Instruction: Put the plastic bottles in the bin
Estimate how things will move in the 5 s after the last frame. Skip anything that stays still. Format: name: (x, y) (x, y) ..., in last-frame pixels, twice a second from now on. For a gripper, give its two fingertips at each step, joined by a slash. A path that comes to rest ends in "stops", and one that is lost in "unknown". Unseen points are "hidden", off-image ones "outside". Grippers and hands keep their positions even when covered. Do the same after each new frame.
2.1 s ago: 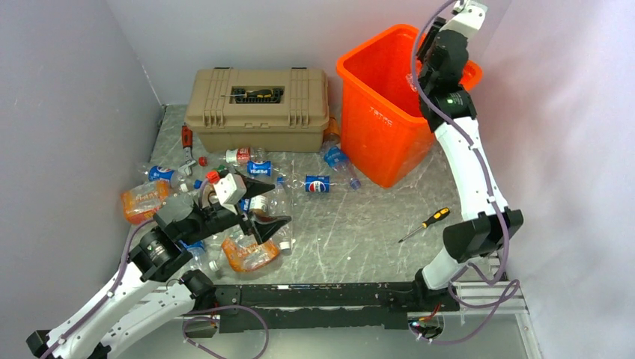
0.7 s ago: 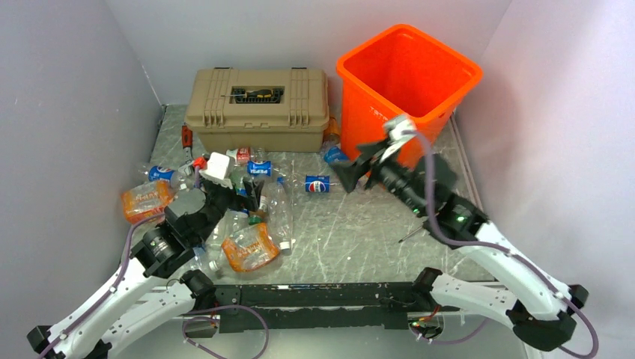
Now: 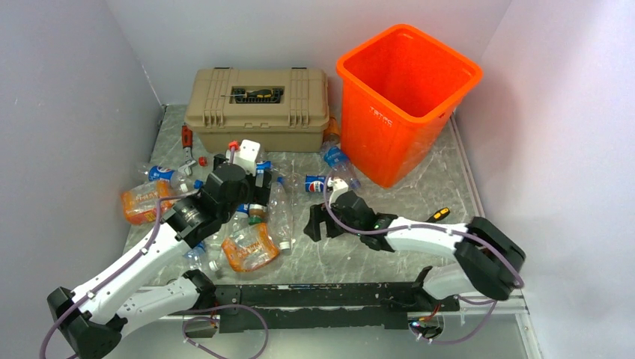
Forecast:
clear bottle with white cap: (282, 214) (282, 214) (282, 213) (294, 214) (310, 208) (313, 207) (313, 206) (313, 205) (308, 200) (302, 196) (300, 193)
robot's left gripper: (237, 174)/(268, 183) (239, 175)/(270, 186) (242, 176)/(272, 187) (242, 176)/(272, 187) (248, 173)/(276, 187) (282, 185)/(299, 206) (283, 177)/(296, 192) (296, 185)/(307, 195) (300, 188)/(309, 198) (307, 199)/(315, 210) (307, 199)/(312, 207)
robot's right gripper: (304, 230)/(325, 222) (277, 230)/(297, 224) (272, 228)/(291, 222) (286, 229)/(305, 222) (307, 232)/(323, 221) (312, 234)/(326, 219) (311, 237)/(324, 221) (307, 242)/(319, 224) (307, 244)/(319, 226) (302, 241)/(314, 222) (302, 241)/(313, 222)

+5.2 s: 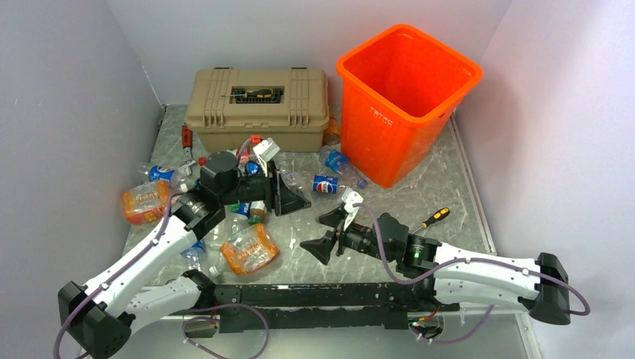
clear bottle with white cap: (299, 191) (279, 186) (274, 191) (273, 186) (270, 187) (271, 186) (322, 152) (371, 117) (402, 85) (430, 56) (424, 79)
robot's left gripper: (304, 194)/(310, 203) (287, 173)/(294, 195) (284, 189)/(286, 204) (288, 199)/(285, 209) (287, 202)/(283, 211) (285, 195)/(282, 215) (284, 186)/(290, 215) (278, 161)/(299, 192) (264, 168)/(289, 194) (263, 167)/(289, 190) (260, 166)/(288, 187)
robot's right gripper: (301, 243)/(315, 220) (319, 221)/(329, 207) (303, 187)/(308, 195) (279, 171)/(285, 183) (257, 175)/(261, 183) (258, 175)/(261, 180) (287, 135)/(295, 129) (368, 90)/(385, 82) (410, 63)/(432, 63) (440, 18)/(460, 24) (431, 46)/(446, 53)

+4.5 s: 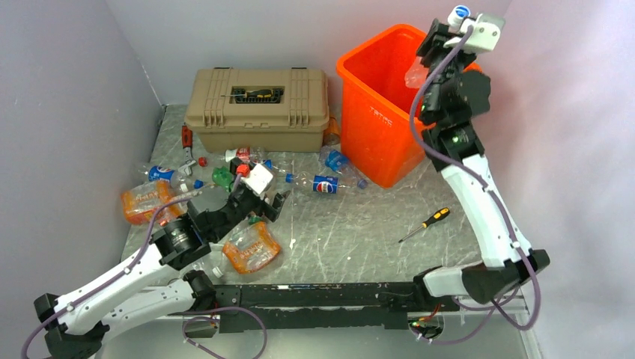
clear bottle with white cap: (431, 55) (425, 78) hidden hidden hidden hidden hidden hidden hidden hidden hidden
crushed bottle with orange label: (249, 249) (249, 249) (249, 249) (249, 249) (249, 249) (249, 249) (249, 249) (249, 249) (253, 251) (269, 250) (282, 231)
robot's left gripper: (263, 167)/(290, 190) (260, 166)/(288, 187) (259, 166)/(287, 186) (260, 166)/(287, 186) (258, 165)/(286, 185) (250, 162)/(280, 180) (252, 171)/(281, 185) (217, 175)/(251, 185) (222, 179)/(254, 189) stops
robot's right gripper: (437, 20)/(458, 25) (433, 42)/(449, 49) (411, 61)/(435, 71) (404, 42)/(436, 53) (333, 109)/(363, 91) (311, 205)/(338, 193) (305, 229)/(330, 222) (265, 243)/(283, 231) (256, 236)/(268, 228) (274, 235)/(281, 230) (308, 224)/(314, 221)

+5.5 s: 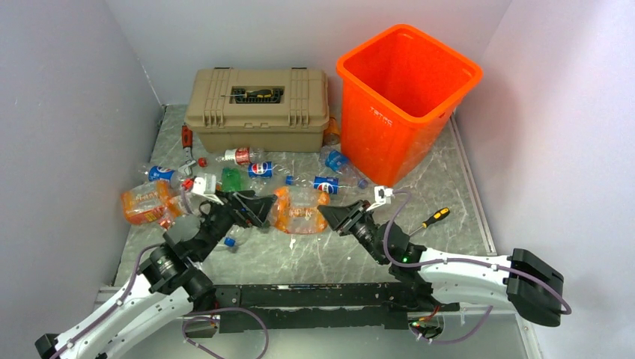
crushed bottle with orange label: (297, 210) (299, 197) (300, 191) (295, 184) (299, 204) (307, 233) (309, 234) (310, 234) (338, 191) (392, 111) (421, 59)
robot's left gripper: (254, 190)/(276, 194) (261, 186)/(280, 190) (286, 188)/(303, 194) (293, 187)/(303, 192) (309, 185)/(312, 205) (313, 227)/(308, 245) (314, 228)/(310, 245) (315, 227)/(311, 243) (309, 211)/(308, 243) (247, 168)/(272, 192) (234, 161)/(265, 171)
robot's right gripper: (320, 205)/(323, 205) (323, 196)/(325, 198) (322, 195)/(324, 198) (316, 197)/(324, 203) (327, 204)/(344, 188) (323, 202)/(335, 178) (304, 209)/(318, 188) (302, 204)/(308, 195) (317, 199)/(323, 192) (400, 111)/(410, 107) (444, 9)/(457, 14)

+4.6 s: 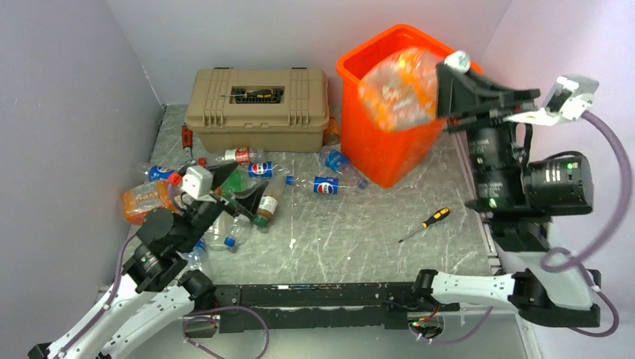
crushed bottle with orange label: (407, 88) (427, 57) (414, 87) hidden hidden hidden hidden hidden hidden hidden hidden
Pepsi bottle with blue cap: (321, 184) (321, 184) (321, 184) (321, 184) (321, 184) (321, 184) (321, 184) (319, 193) (316, 201) (315, 201) (326, 188)
robot's right gripper: (436, 62)/(449, 62) (446, 12)/(458, 18) (427, 32)/(448, 42) (401, 21)/(434, 34) (341, 135)/(366, 126) (320, 197)/(344, 189) (320, 179)/(344, 172) (312, 195)/(334, 187) (312, 210)/(333, 202) (317, 220)/(331, 213) (325, 213)/(338, 205)

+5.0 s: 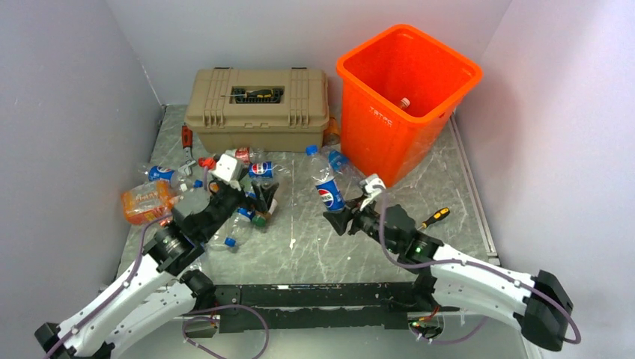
Pepsi bottle with blue cap: (326, 186) (307, 193) (298, 196) (297, 195) (296, 199) (293, 203) (294, 207) (297, 209) (299, 212) (352, 136) (372, 119)
robot's left gripper: (250, 168)/(278, 182) (287, 181)/(302, 204) (298, 189)/(304, 208) (303, 191)/(306, 207) (304, 197)/(305, 205) (300, 201)/(302, 212) (303, 206)/(305, 216) (304, 208)/(306, 218) (302, 205)/(306, 227) (286, 184)/(299, 213) (284, 179)/(299, 206)
robot's right gripper: (325, 212)/(337, 204) (308, 215)/(318, 204) (293, 227)/(300, 213) (288, 225)/(294, 212) (282, 225)/(290, 209) (307, 223)/(323, 199) (299, 184)/(322, 163) (295, 175)/(310, 164) (295, 178)/(301, 172) (371, 96)/(382, 92) (441, 8)/(455, 11)

